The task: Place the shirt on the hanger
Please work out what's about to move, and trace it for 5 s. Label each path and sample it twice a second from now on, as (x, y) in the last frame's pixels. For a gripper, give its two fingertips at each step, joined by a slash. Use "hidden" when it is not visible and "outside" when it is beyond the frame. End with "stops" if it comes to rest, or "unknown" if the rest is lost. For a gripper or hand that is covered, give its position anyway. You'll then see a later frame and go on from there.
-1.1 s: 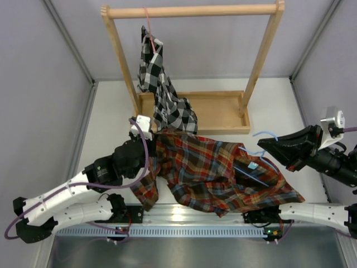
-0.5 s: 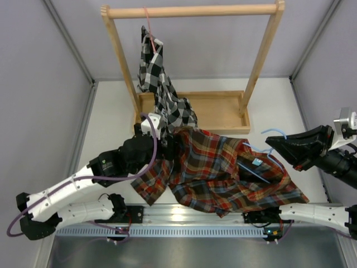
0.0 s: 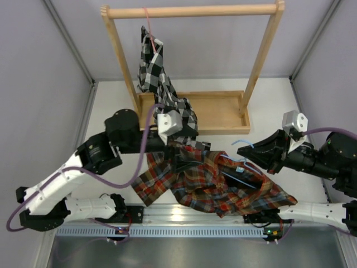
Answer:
red plaid shirt: (213, 181) (212, 184) (211, 186) (208, 187) (208, 187) (207, 186) (206, 183) (210, 177) (231, 162) (248, 149) (245, 132)
light blue hanger: (241, 167) (238, 175) (236, 175) (232, 179) (230, 180) (229, 178) (229, 171) (239, 157) (267, 128) (283, 99) (274, 72)
robot's left gripper: (198, 135)/(203, 162) (214, 151)/(213, 169) (214, 170)/(214, 170) (208, 174)/(208, 174) (205, 175)/(205, 175) (204, 175)/(204, 176) (204, 173)/(204, 173) (203, 141)/(204, 164) (152, 98)/(175, 113) (125, 109)/(151, 114) (121, 122)/(146, 126)
robot's right gripper: (238, 150)/(238, 149) (234, 161)/(234, 160) (230, 159)/(230, 158) (252, 180)/(255, 157) (256, 201)/(254, 177) (241, 192)/(241, 179) (240, 180)/(240, 178) (252, 167)/(252, 166) (283, 139)/(284, 138) (297, 107)/(298, 107) (248, 97)/(249, 97)

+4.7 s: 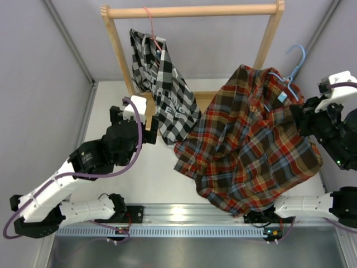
red plaid shirt: (251, 144) (240, 120) (233, 110) (225, 106) (223, 101) (227, 98) stops
light blue hanger: (283, 90) (265, 56) (251, 40) (236, 34) (227, 33) (226, 39) (226, 43) stops
robot's left gripper: (128, 117)/(153, 123) (118, 128)/(142, 132) (115, 132)/(139, 134) (114, 135)/(138, 137) (110, 136)/(133, 138) (112, 136)/(135, 139) (109, 136)/(133, 137) (97, 135)/(120, 130) (92, 143)/(113, 135) (98, 144)/(119, 138) (100, 144)/(120, 138)
robot's right gripper: (292, 104)/(293, 104) (237, 83)/(239, 83) (262, 48)/(263, 48) (235, 46)/(236, 46) (226, 40)/(227, 40) (221, 46)/(222, 46) (221, 48)/(224, 48) (227, 72)/(253, 71) (253, 129)/(278, 128) (256, 139)/(280, 139) (256, 139)/(281, 139)

